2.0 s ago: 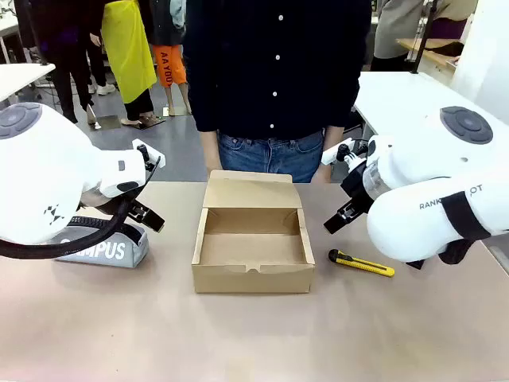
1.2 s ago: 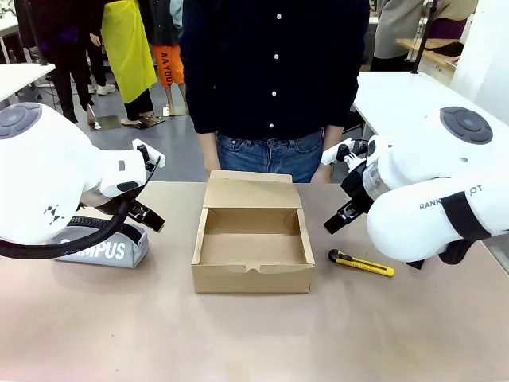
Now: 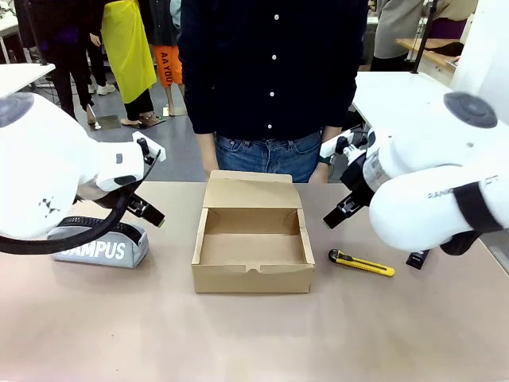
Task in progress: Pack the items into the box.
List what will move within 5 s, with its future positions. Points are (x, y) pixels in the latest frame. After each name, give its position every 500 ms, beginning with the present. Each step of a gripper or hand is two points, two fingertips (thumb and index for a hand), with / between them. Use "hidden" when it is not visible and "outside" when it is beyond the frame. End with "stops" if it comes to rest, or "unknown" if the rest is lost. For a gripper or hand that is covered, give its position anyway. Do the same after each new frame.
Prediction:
hand on the right: (309, 186)/(313, 197) (309, 186)/(313, 197) (328, 185)/(337, 198) (361, 184)/(378, 199) (387, 184)/(410, 200) (389, 186)/(413, 203) (390, 188)/(415, 206) (388, 189)/(413, 207) stops
robot's left gripper: (160, 222)/(133, 204) (108, 177)/(79, 173) outside outside outside stops
robot's right gripper: (354, 202)/(327, 221) (402, 172)/(375, 174) outside outside outside outside outside outside/(486, 191) (479, 238)/(442, 217) (470, 245)/(429, 226) (466, 254)/(420, 233)

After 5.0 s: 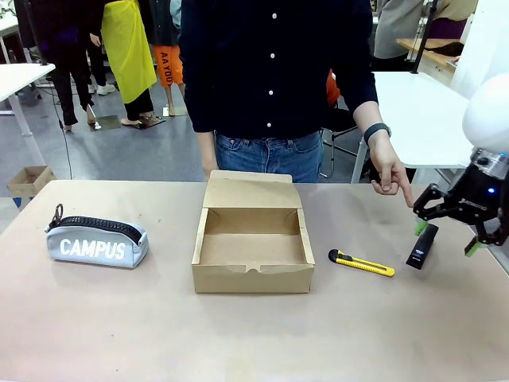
black stapler: (422, 246) (422, 246) (422, 246) (422, 246) (422, 246) (422, 246) (422, 246) (422, 246) (429, 238) (438, 226) (406, 225)
hand on the left: (217, 184)/(212, 195) (218, 184)/(213, 195) (220, 184)/(215, 195) (219, 184)/(214, 195) (216, 184)/(212, 195) (212, 185)/(208, 197) (206, 185)/(200, 197) (202, 185)/(196, 197) (201, 186)/(195, 197) (202, 186)/(196, 197) (207, 185)/(202, 196)
hand on the right: (386, 189)/(411, 207) (385, 190)/(410, 207) (386, 190)/(411, 208) (385, 190)/(410, 207) (383, 189)/(407, 206) (362, 181)/(371, 200) (302, 179)/(309, 188) (293, 183)/(299, 193) (293, 185)/(299, 196) (293, 185)/(299, 197) (297, 185)/(303, 197)
robot's right gripper: (466, 254)/(420, 233) (457, 243)/(413, 221) (459, 243)/(415, 223) (453, 249)/(411, 232) (442, 254)/(403, 239) (439, 253)/(409, 241) (431, 251)/(414, 244) (430, 250)/(417, 245) (431, 245)/(418, 240) (440, 218)/(428, 218) (439, 217)/(425, 218)

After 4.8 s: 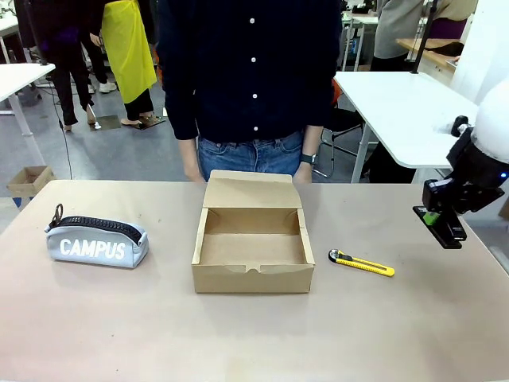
black stapler: (440, 226) (355, 225) (269, 223) (246, 227) (254, 229) (258, 243) (261, 254) stops
hand on the left: (204, 185)/(199, 197) (212, 185)/(207, 196) (220, 185)/(215, 196) (222, 185)/(217, 196) (220, 185)/(215, 196) (219, 185)/(214, 196) (218, 185)/(213, 196) (218, 185)/(213, 196) (218, 185)/(213, 196) (218, 184)/(213, 196) (221, 180)/(213, 191)
hand on the right: (294, 185)/(300, 197) (302, 185)/(307, 197) (310, 185)/(314, 197) (312, 185)/(317, 197) (311, 185)/(316, 197) (310, 185)/(314, 197) stops
robot's right gripper: (444, 221)/(430, 220) (375, 183)/(364, 190) (249, 196)/(244, 206) (242, 232)/(240, 241) (253, 227)/(251, 236) (259, 214)/(252, 241) (266, 204)/(258, 229) (371, 195)/(349, 207) (498, 240)/(485, 218) (505, 245)/(495, 217) (505, 242)/(494, 215)

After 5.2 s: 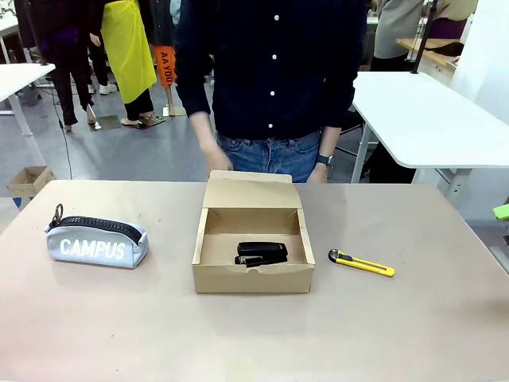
hand on the left: (226, 173)/(212, 183) (167, 151)/(129, 158) (164, 162)/(126, 175) (164, 162)/(126, 174) (165, 164)/(129, 176) (166, 166)/(133, 179) (166, 167)/(135, 181) (167, 167)/(136, 181) (166, 169)/(136, 183) stops
robot's left gripper: outside outside outside outside outside/(17, 234) (7, 271)/(30, 251) (0, 270)/(24, 255) (30, 241)/(58, 215) (69, 217)/(90, 185) (73, 223)/(98, 196) (71, 221)/(96, 194)

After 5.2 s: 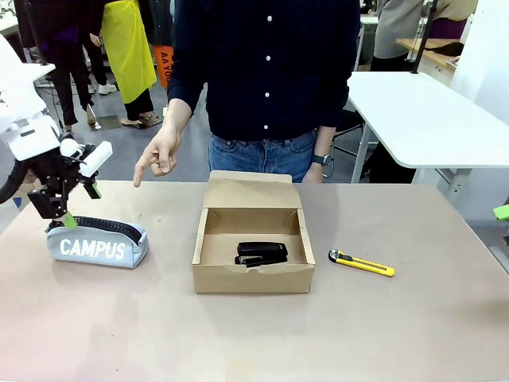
grey CAMPUS pencil case: (97, 242) (97, 242) (97, 243) (95, 245) (89, 236) (67, 204) (56, 191) (96, 182) (209, 194) (256, 213) (257, 234)
hand on the left: (165, 171)/(137, 186) (163, 172)/(135, 187) (165, 171)/(142, 185) (185, 171)/(178, 179) (206, 180)/(198, 191) (202, 185)/(196, 195) (203, 185)/(198, 196) (206, 185)/(200, 196) (213, 184)/(208, 195) (218, 184)/(213, 195) (220, 184)/(216, 195)
hand on the right: (301, 185)/(306, 197) (299, 185)/(304, 197) (296, 185)/(300, 197) (291, 185)/(296, 197) (287, 185)/(292, 196) (288, 183)/(293, 194) (290, 184)/(295, 195) (293, 185)/(298, 197) (303, 185)/(308, 197) (309, 185)/(313, 197) (311, 185)/(315, 197)
robot's left gripper: (73, 226)/(98, 200) (84, 248)/(107, 223) (92, 244)/(97, 239) (93, 239)/(95, 237) (90, 236)/(92, 233) (62, 186)/(64, 182) (52, 186)/(53, 183) (97, 165)/(98, 162) (235, 172)/(236, 169) (262, 211)/(262, 208) (256, 230)/(256, 227)

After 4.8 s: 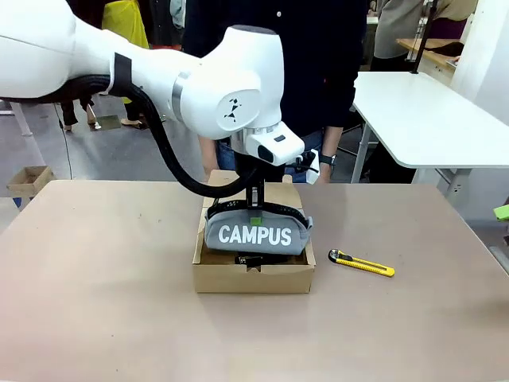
grey CAMPUS pencil case: (258, 228) (256, 241) stops
hand on the right: (310, 185)/(315, 197) (311, 185)/(316, 196) (312, 185)/(317, 196) (313, 185)/(317, 196) (313, 184)/(318, 195) (309, 183)/(314, 194) (304, 183)/(309, 195) (303, 181)/(310, 194) (307, 175)/(321, 191) (312, 168)/(331, 187) (315, 164)/(337, 185)
robot's left gripper: (258, 222)/(258, 219) (256, 238)/(256, 235) (256, 242)/(257, 231) (255, 244)/(258, 220) (254, 235)/(257, 208) (201, 159)/(200, 137) (64, 190)/(83, 183) (34, 247)/(63, 249) (28, 232)/(59, 231) stops

